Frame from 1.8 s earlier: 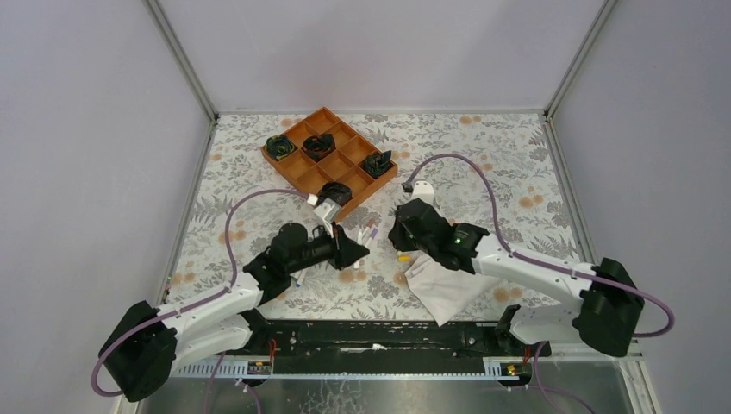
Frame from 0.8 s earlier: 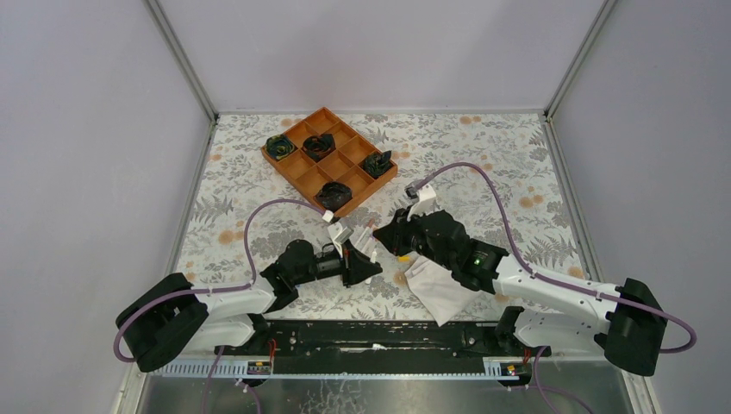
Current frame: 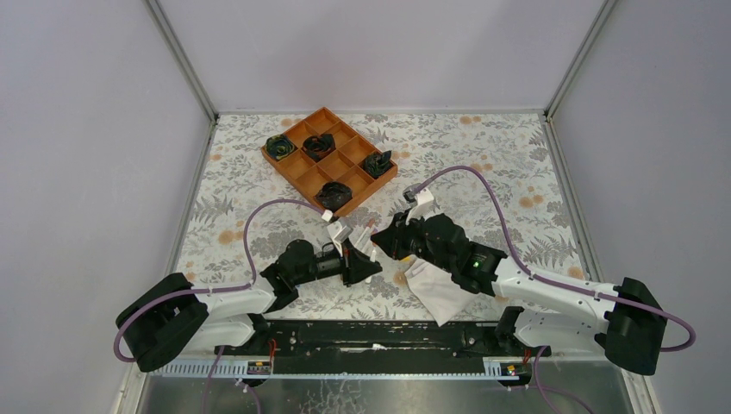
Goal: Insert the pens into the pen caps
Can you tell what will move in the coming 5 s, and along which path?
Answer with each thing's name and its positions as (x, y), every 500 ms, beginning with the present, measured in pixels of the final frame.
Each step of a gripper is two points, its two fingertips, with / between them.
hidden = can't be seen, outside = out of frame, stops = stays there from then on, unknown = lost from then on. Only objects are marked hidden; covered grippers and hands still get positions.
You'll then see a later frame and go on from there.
orange pen cap: (372, 234) (371, 234) (370, 233) (371, 234) (373, 235) (375, 236) (377, 237) (378, 243) (377, 247) (376, 250) (373, 255)
robot's right gripper: (373, 235)/(375, 235) (371, 235)/(373, 234) (370, 234)/(372, 233) (371, 235)/(373, 235) (375, 238)/(377, 237) (375, 236)/(377, 235) (376, 243)/(389, 237) (374, 234)/(392, 221) (369, 238)/(377, 231) (369, 241)/(371, 239) (364, 248)/(365, 246)

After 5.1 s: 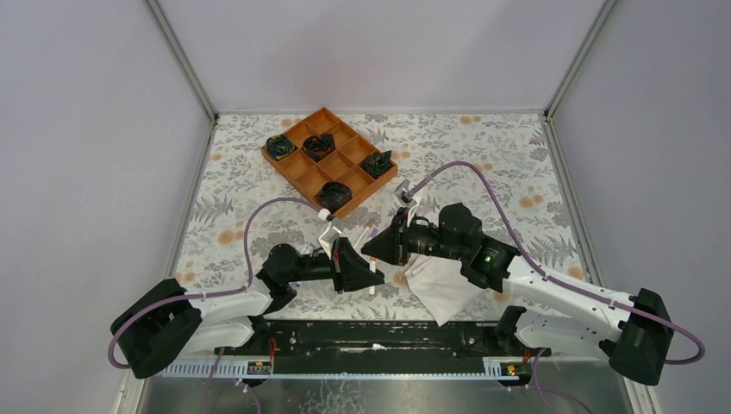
white pen with orange tip: (372, 274) (368, 272) (363, 272) (360, 272) (358, 272) (357, 271) (358, 257) (358, 242) (362, 245) (367, 255) (373, 261)
orange pen cap: (372, 256) (368, 255) (365, 255) (362, 255) (360, 254) (360, 256) hidden (366, 228) (370, 235) (375, 242) hidden
robot's left gripper: (385, 273)/(385, 275) (379, 270)/(380, 272) (375, 269)/(375, 271) (371, 269)/(372, 271) (369, 268)/(370, 270) (368, 270)/(368, 272) (363, 247)/(364, 248) (363, 246)/(364, 247) (364, 255)/(366, 255) stops
robot's right gripper: (362, 249)/(363, 247) (357, 248)/(358, 247) (355, 249)/(356, 248) (352, 250)/(353, 248) (350, 249)/(351, 248) (352, 252)/(353, 251) (358, 269)/(371, 258) (386, 249)/(411, 231) (415, 248)/(446, 236) (424, 251)/(455, 242) (421, 255)/(452, 248)

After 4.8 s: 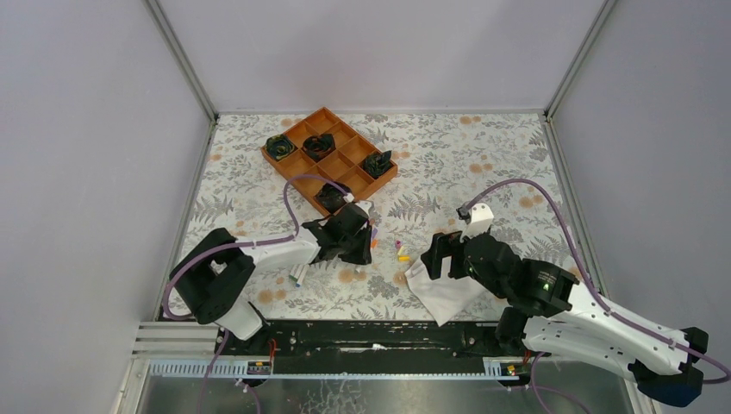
white pen with orange tip: (367, 257) (386, 269) stops
white pen with yellow tip: (298, 264) (298, 264) (298, 264) (298, 264) (298, 264) (298, 264) (300, 261) hidden (354, 242) (377, 267) (382, 272)
robot's left gripper: (365, 258)/(370, 258) (360, 241)/(373, 243) (294, 248)/(319, 240) (292, 254)/(302, 250) (292, 257)/(298, 255) (293, 257)/(299, 254) (295, 256)/(298, 255) (297, 247)/(299, 246) (350, 237)/(352, 237) (384, 263)/(385, 264) (389, 267)/(390, 268)
robot's right gripper: (422, 255)/(453, 247) (421, 255)/(452, 248) (424, 256)/(454, 249) (420, 257)/(449, 250) (421, 258)/(450, 251) (419, 260)/(448, 253) (418, 261)/(447, 254) (416, 260)/(444, 253) (402, 256)/(428, 250) (385, 250)/(404, 246) (386, 250)/(391, 249)

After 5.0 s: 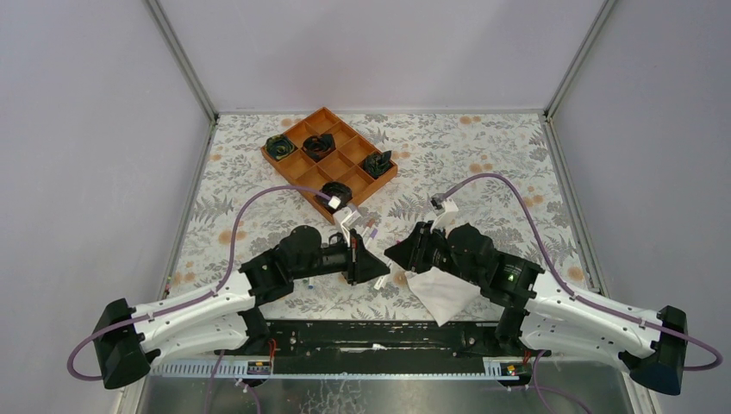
white pen with yellow tip: (383, 272) (373, 255) (364, 237) (337, 219) (311, 204) stops
robot's left gripper: (389, 268)/(390, 269) (390, 267)/(394, 272) (380, 255)/(381, 256) (321, 188)/(322, 188) (313, 203)/(314, 203) stops
robot's right gripper: (386, 250)/(390, 249) (386, 250)/(386, 250) (390, 250)/(406, 247) (408, 246)/(425, 243) (397, 236)/(405, 233) (403, 246)/(406, 246) (400, 247)/(404, 246) (401, 249)/(404, 248) (403, 248)/(407, 247) (408, 245)/(412, 244) (407, 242)/(410, 242)

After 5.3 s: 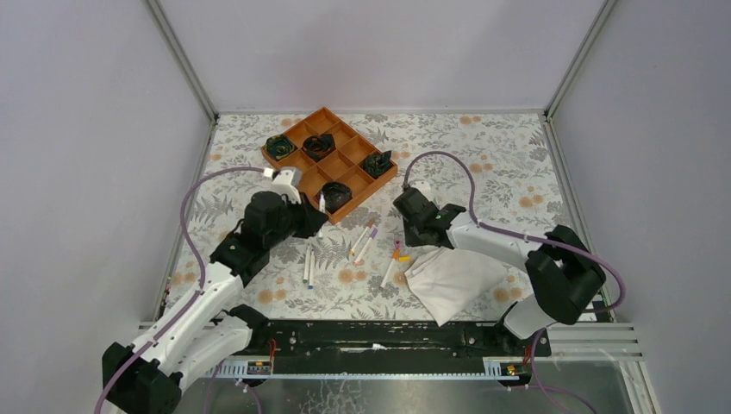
white pen with yellow tip: (321, 215) (376, 260) (385, 263) (389, 264) (391, 264) (392, 264) (391, 262) (391, 260) (390, 257) (388, 255) (382, 251)
robot's left gripper: (326, 216)/(328, 216) (380, 259)/(381, 260) (389, 262)/(390, 263) (394, 264)/(395, 264) (395, 265)/(396, 265) (395, 264)/(396, 265) (395, 262)/(396, 263) (395, 259)/(396, 259) (394, 257)/(395, 257) (392, 253)/(393, 253) (386, 254)/(387, 254)
robot's right gripper: (411, 238)/(414, 238) (403, 237)/(406, 237) (397, 236)/(399, 236) (396, 234)/(399, 234) (396, 232)/(398, 232) (396, 232)/(398, 232) (396, 232)/(398, 232) (395, 232)/(397, 232) (393, 231)/(396, 231) (391, 230)/(393, 231) (386, 232)/(388, 232)

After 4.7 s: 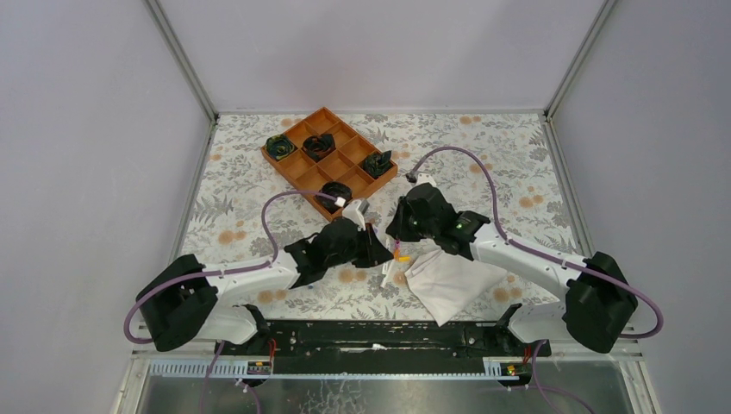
white pen with yellow tip: (386, 254) (379, 248) (372, 245) (371, 251) (375, 256) (376, 256) (377, 256) (377, 256) (376, 258) (373, 263) (369, 266)
pale yellow pen cap: hidden (380, 224) (374, 221) (374, 228) (379, 236) (380, 237) (381, 236) (383, 236) (382, 238) (378, 242) (375, 245)
robot's left gripper: (389, 252)/(390, 252) (383, 248)/(384, 248) (376, 242)/(377, 242) (379, 251)/(380, 251) (382, 256)/(383, 257) (384, 255)/(384, 256) (385, 254)/(385, 255) (384, 253)/(385, 254) (383, 256)/(384, 256) (381, 259)/(381, 260) (377, 261)/(377, 262)
robot's right gripper: (388, 231)/(390, 231) (385, 238)/(390, 238) (384, 231)/(404, 229) (373, 221)/(389, 213) (374, 222)/(379, 219) (374, 228)/(377, 225) (375, 229)/(376, 228) (376, 229)/(377, 228) (374, 232)/(376, 231) (369, 237)/(370, 236) (366, 242)/(367, 240)

